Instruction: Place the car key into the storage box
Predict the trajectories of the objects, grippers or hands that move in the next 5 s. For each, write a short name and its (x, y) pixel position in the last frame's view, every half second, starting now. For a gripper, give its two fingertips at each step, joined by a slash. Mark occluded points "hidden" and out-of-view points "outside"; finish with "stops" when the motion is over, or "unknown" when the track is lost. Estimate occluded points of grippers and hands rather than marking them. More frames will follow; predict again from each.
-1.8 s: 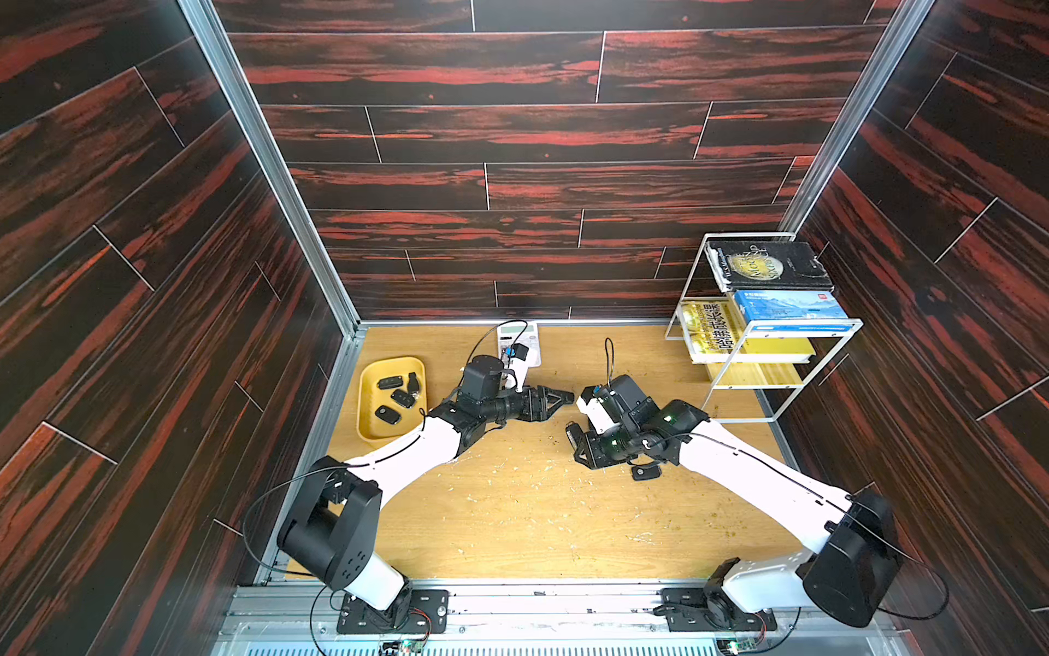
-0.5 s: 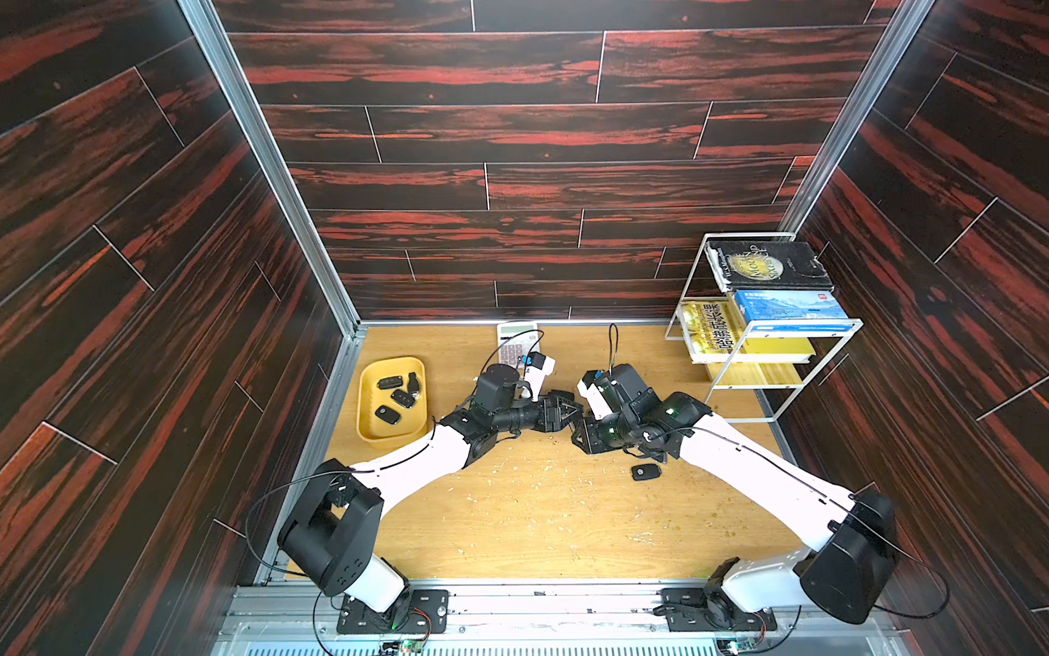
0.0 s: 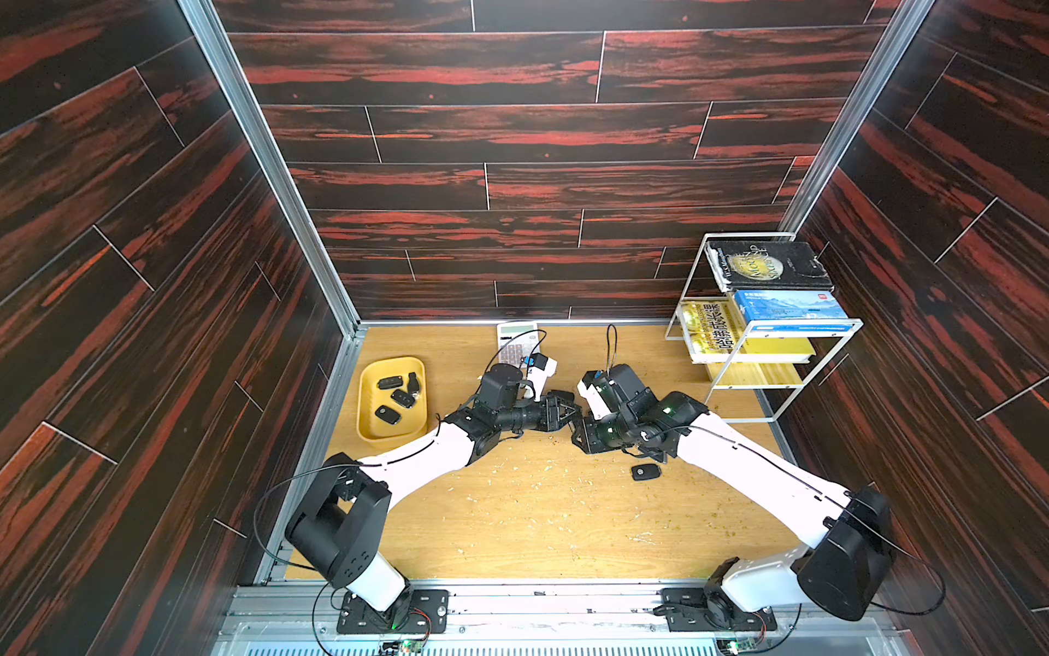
black oval car key: (577, 420) (577, 418) (572, 416) (568, 414) (510, 399) (441, 408) (405, 417) (406, 417) (408, 418) (415, 418) (418, 420)
robot's left gripper: (574, 410)/(581, 410) (579, 409)/(584, 409) (576, 414)/(581, 414) (569, 410)/(575, 410) (506, 384)/(512, 383) (430, 390)/(438, 387) (398, 406)/(406, 403) (401, 408)/(408, 405) (404, 412)/(411, 409) (405, 417)/(424, 410) (399, 414)/(423, 406)
robot's right gripper: (573, 440)/(586, 438) (574, 439)/(587, 437) (564, 437)/(585, 433) (558, 442)/(585, 436) (555, 430)/(589, 423) (550, 436)/(583, 426) (552, 449)/(584, 439) (554, 446)/(585, 437) (564, 448)/(596, 442) (583, 445)/(616, 443) (586, 445)/(619, 444)

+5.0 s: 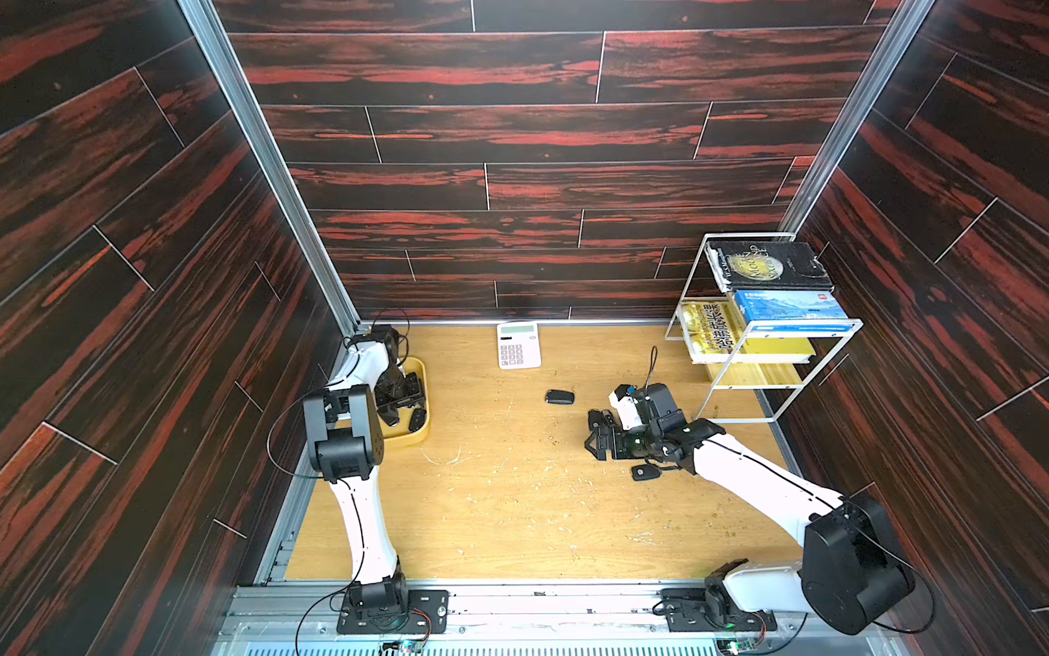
robot's left gripper: (399, 414)/(423, 406) (389, 391)/(416, 379) (401, 353)/(430, 339) (448, 369)/(470, 357) (457, 373)/(479, 361) (462, 375)/(486, 363) (468, 375)/(491, 362) (469, 374)/(493, 362) (469, 374)/(493, 362) (470, 376)/(493, 364) (489, 386)/(510, 376)
robot's right gripper: (586, 445)/(619, 444) (594, 435)/(630, 436) (620, 451)/(661, 458) (629, 468)/(671, 476) (625, 479)/(666, 486) (623, 475)/(663, 481) (625, 470)/(665, 476) (628, 472)/(663, 476) (629, 471)/(662, 476) (624, 473)/(655, 476) (619, 476)/(649, 480)

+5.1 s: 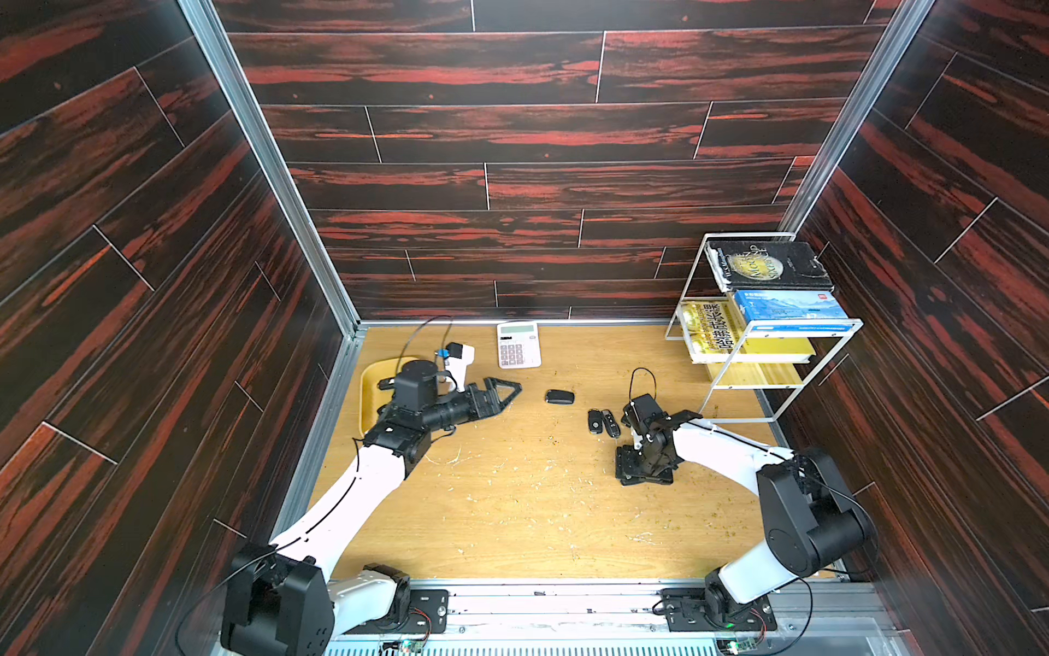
black car key: (634, 474) (622, 448) (614, 433) (605, 428) (584, 416) (569, 411) (565, 412) (562, 413) (562, 412) (559, 412) (549, 414)
robot's left gripper: (497, 395)/(520, 387) (525, 432)/(554, 439) (562, 441)/(591, 468) (580, 435)/(611, 460) (566, 424)/(602, 448) (545, 413)/(585, 430) (545, 412)/(583, 427) (556, 414)/(576, 421) (560, 412)/(571, 416) (565, 414)/(574, 417) (553, 415)/(561, 418)
robot's right gripper: (618, 476)/(648, 479) (609, 447)/(639, 451) (601, 433)/(630, 437) (597, 432)/(625, 439) (569, 412)/(595, 421) (555, 411)/(578, 422) (552, 413)/(575, 425) (551, 412)/(574, 424) (550, 408)/(572, 420) (546, 407)/(573, 422) (543, 403)/(573, 419)

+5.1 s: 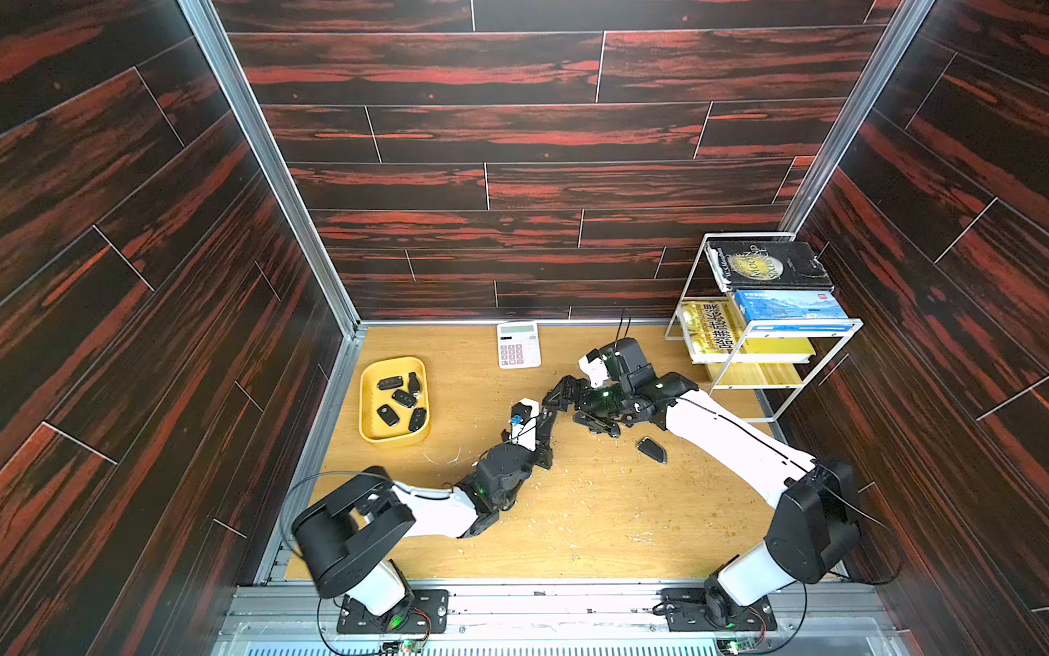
black car key: (547, 415) (476, 414) hidden hidden hidden hidden hidden (426, 407) (426, 407) (426, 407) hidden
robot's left gripper: (544, 414)/(553, 417) (465, 404)/(475, 405) (405, 397)/(414, 396) (402, 398)/(411, 397) (415, 405)/(423, 404) (417, 411)/(425, 409) (400, 417)/(429, 409) (391, 407)/(429, 396) (399, 363)/(432, 344) (435, 382)/(458, 358) (446, 385)/(470, 362)
robot's right gripper: (543, 403)/(573, 419) (543, 402)/(573, 417) (548, 414)/(578, 427) (562, 423)/(591, 437) (571, 425)/(599, 440) (576, 424)/(604, 440) (577, 427)/(605, 443) (582, 431)/(613, 445) (605, 430)/(642, 440) (631, 443)/(673, 448) (632, 436)/(672, 429)

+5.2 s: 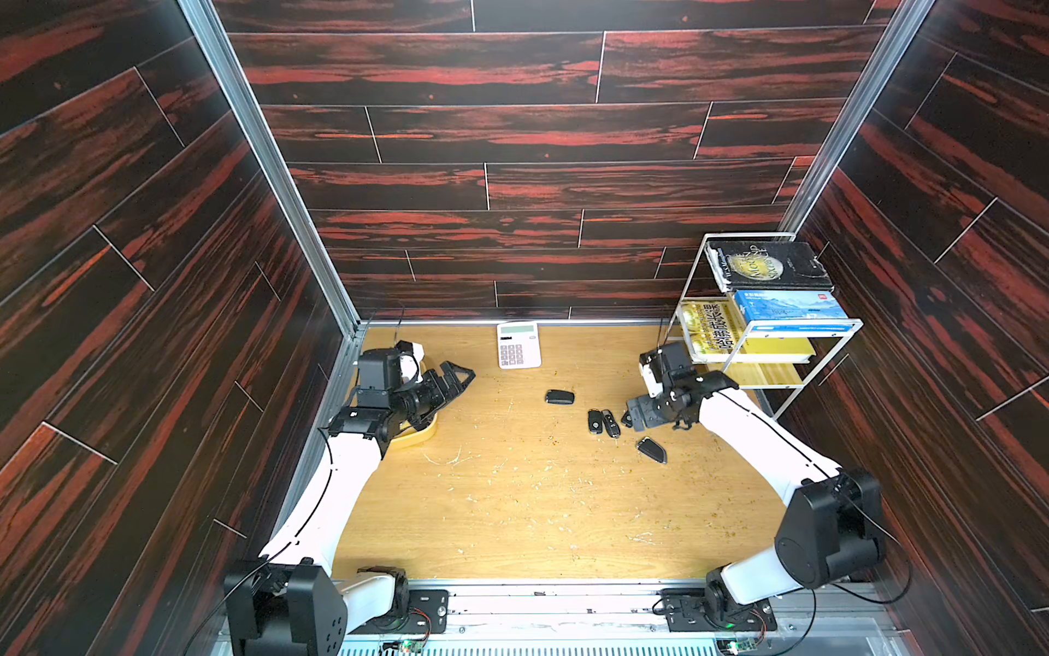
black car key with silver trim: (652, 449) (652, 449) (652, 449) (652, 449) (652, 450) (649, 453) (645, 452) (631, 440) (592, 400) (569, 384) (566, 382)
robot's left gripper: (448, 395)/(473, 374) (448, 395)/(474, 376) (450, 398)/(475, 378) (451, 402)/(476, 381) (452, 404)/(477, 383) (452, 404)/(477, 383) (459, 401)/(482, 383) (455, 381)/(477, 376) (488, 412)/(509, 408) (538, 422)/(565, 431) (547, 405)/(577, 421)
robot's right gripper: (635, 417)/(675, 406) (643, 453)/(679, 439) (638, 457)/(670, 445) (634, 451)/(658, 444) (633, 452)/(660, 446) (637, 453)/(654, 449) (638, 454)/(653, 451) (631, 451)/(646, 449) (586, 400)/(598, 399) (563, 384)/(572, 385) (560, 383)/(568, 384)

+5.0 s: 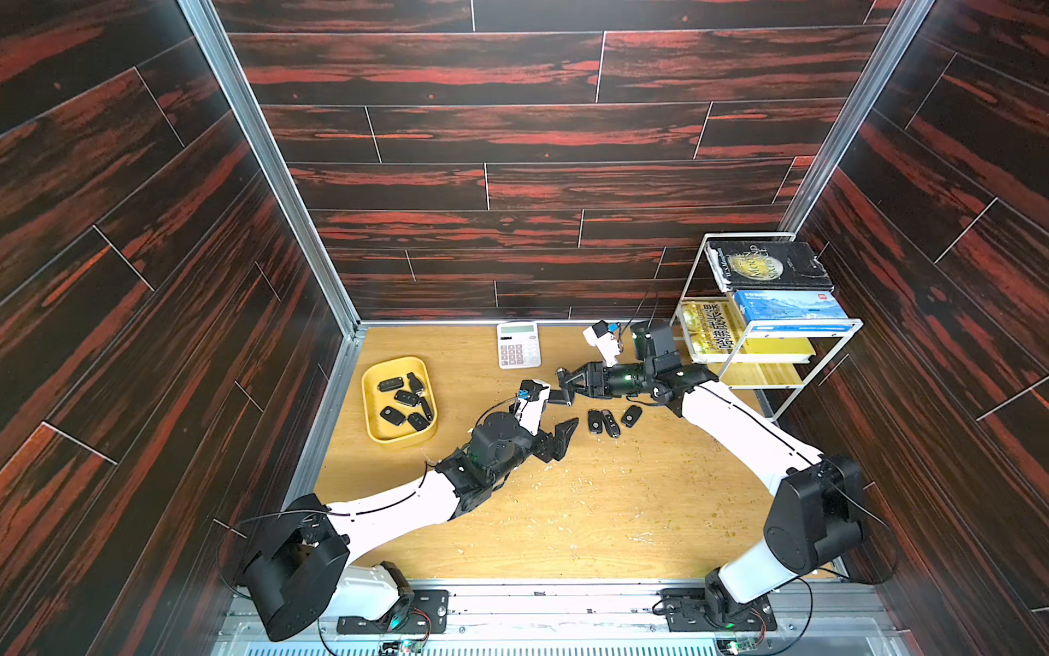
black car key with silver trim: (566, 382) (560, 388) (556, 387) (555, 388) (554, 388) (555, 389) (559, 389) (560, 389) (563, 390) (522, 387) (469, 383)
robot's left gripper: (547, 405)/(577, 421) (552, 408)/(581, 427) (553, 405)/(583, 425) (550, 396)/(577, 413) (552, 400)/(574, 414) (553, 399)/(573, 412) (557, 398)/(572, 407) (557, 400)/(564, 404) (558, 400)/(565, 404) (544, 401)/(551, 404) (471, 395)/(479, 396)

